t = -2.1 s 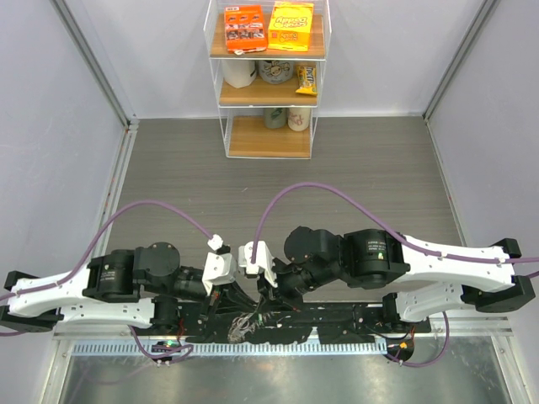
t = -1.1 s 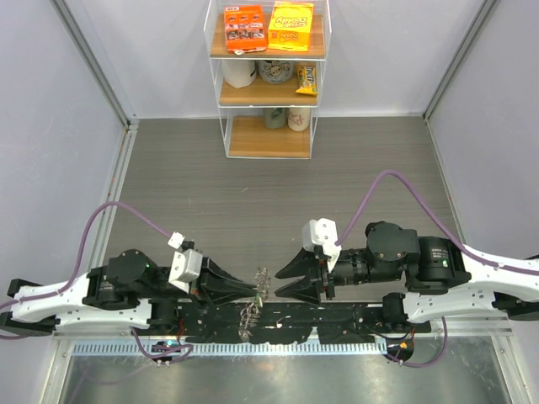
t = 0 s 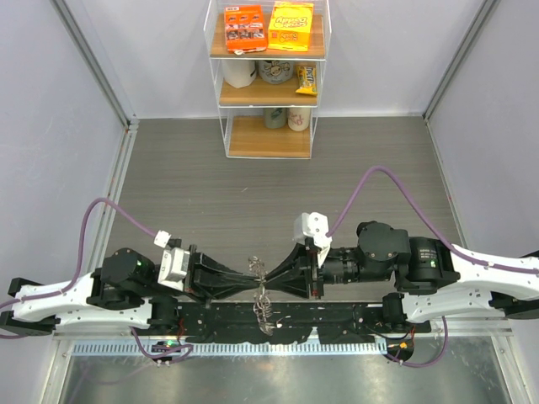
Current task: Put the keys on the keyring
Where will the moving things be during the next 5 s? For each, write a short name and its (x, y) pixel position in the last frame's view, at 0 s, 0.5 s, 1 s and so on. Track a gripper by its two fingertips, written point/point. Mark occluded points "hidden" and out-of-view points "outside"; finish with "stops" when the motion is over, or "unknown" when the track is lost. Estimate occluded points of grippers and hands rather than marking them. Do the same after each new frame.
large metal keyring disc: (261, 295) (259, 295) (254, 293) (255, 297) (262, 298) (259, 293) (257, 294) (259, 297) (262, 306) (263, 316) (258, 316)
key with green tag: (262, 292) (259, 293) (259, 299) (262, 295) (265, 295) (265, 295) (263, 293) (263, 296) (266, 303) (269, 311) (266, 313)
robot's left gripper: (260, 282)/(260, 282) (260, 280)/(260, 280) (259, 280)/(259, 280) (259, 281)/(259, 281) (262, 280)/(262, 280) (261, 279)/(261, 279) (260, 279)/(260, 279) (259, 278)/(259, 278) (254, 281)/(253, 291) (261, 295)/(261, 304) (261, 296)/(260, 306)
robot's right gripper: (265, 284)/(265, 278) (264, 282)/(264, 282) (260, 285)/(260, 281) (274, 282)/(275, 269) (269, 284)/(269, 270) (265, 287)/(265, 273) (261, 282)/(261, 275) (260, 278)/(260, 277) (266, 289)/(266, 288) (271, 302)/(270, 302) (267, 303)/(267, 303)

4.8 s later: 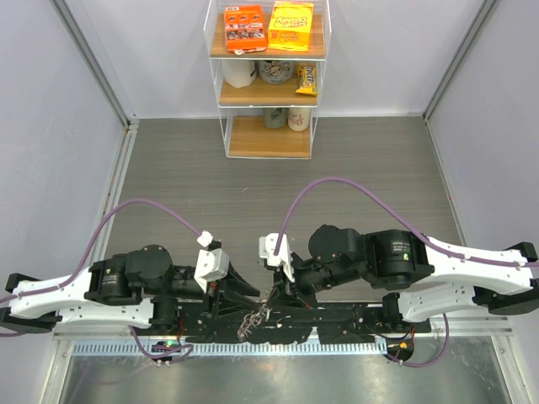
large metal keyring disc: (257, 316) (260, 316) (265, 319) (261, 310) (258, 300) (256, 300) (258, 304) (252, 298) (261, 304) (261, 305) (256, 302)
key with green tag: (267, 313) (265, 314) (264, 316) (263, 310) (262, 304) (261, 302) (260, 304) (262, 304) (270, 308) (272, 307) (267, 307)
robot's left gripper: (261, 296)/(260, 306) (263, 299)/(263, 308) (263, 304)/(263, 304) (262, 297)/(262, 297) (263, 291)/(263, 291) (262, 289)/(262, 289) (262, 289)/(262, 289) (264, 288)/(264, 288) stops
robot's right gripper: (268, 303)/(268, 302) (265, 304)/(265, 303) (265, 303)/(265, 302) (276, 299)/(276, 288) (266, 299)/(267, 288) (264, 290)/(264, 289) (263, 294)/(263, 290) (262, 294)/(262, 293) (275, 294)/(276, 283) (271, 290)/(271, 275) (262, 292)/(262, 279)

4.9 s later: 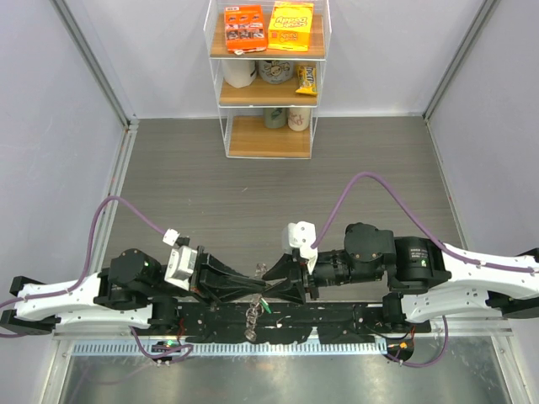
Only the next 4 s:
large metal keyring disc: (255, 302) (261, 302) (268, 301) (286, 285) (288, 251) (278, 248) (276, 246) (277, 241) (278, 237)
key with green tag: (266, 307) (269, 304) (272, 301) (290, 281) (293, 255) (284, 242) (277, 236) (278, 231) (278, 227)
key with yellow tag: hidden hidden hidden (303, 294) hidden (296, 280) (298, 276) (299, 270) (300, 264)
robot's left gripper: (265, 286)/(265, 286) (263, 285)/(263, 285) (268, 278)/(268, 284) (251, 265)/(253, 275) (249, 268)/(252, 276) (248, 267)/(251, 276) (251, 266)/(256, 276) (252, 260)/(260, 277) (237, 235)/(260, 262)
robot's right gripper: (262, 293)/(262, 278) (262, 286)/(262, 285) (272, 281)/(272, 281) (295, 270)/(295, 270) (299, 241)/(300, 240) (285, 230)/(285, 230) (283, 218)/(284, 216) (282, 203)/(306, 190) (309, 186)/(340, 178)

